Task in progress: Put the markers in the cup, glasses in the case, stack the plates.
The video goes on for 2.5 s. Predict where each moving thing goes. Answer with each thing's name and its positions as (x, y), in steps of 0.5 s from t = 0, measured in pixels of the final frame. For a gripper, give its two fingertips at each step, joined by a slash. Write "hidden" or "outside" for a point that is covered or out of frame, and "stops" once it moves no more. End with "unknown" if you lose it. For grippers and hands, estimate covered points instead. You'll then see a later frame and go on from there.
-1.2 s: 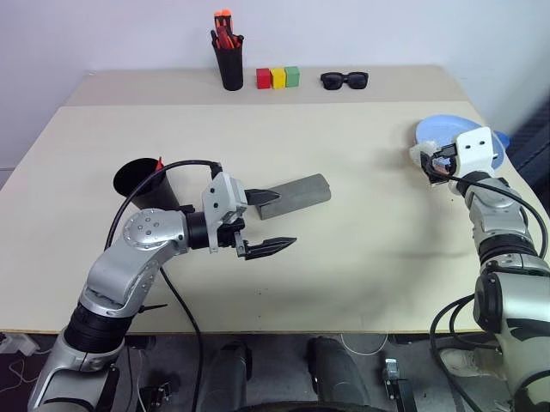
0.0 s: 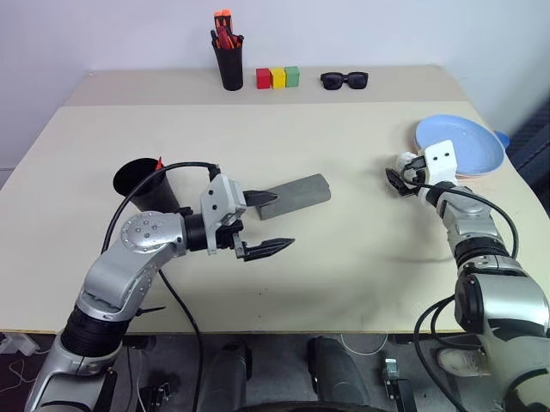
crumpled white tissue: (407, 163) (417, 161) (432, 158) (446, 155) stops
left gripper: (278, 197)/(295, 239) (278, 195)/(295, 238) (278, 194)/(296, 236) (278, 192)/(297, 234) (241, 211)/(264, 249) (197, 240)/(223, 272)
right gripper: (386, 169)/(412, 158) (406, 166)/(423, 156) (427, 160)/(442, 150) (449, 154)/(461, 144) (451, 201)/(470, 188) (456, 259)/(479, 245)

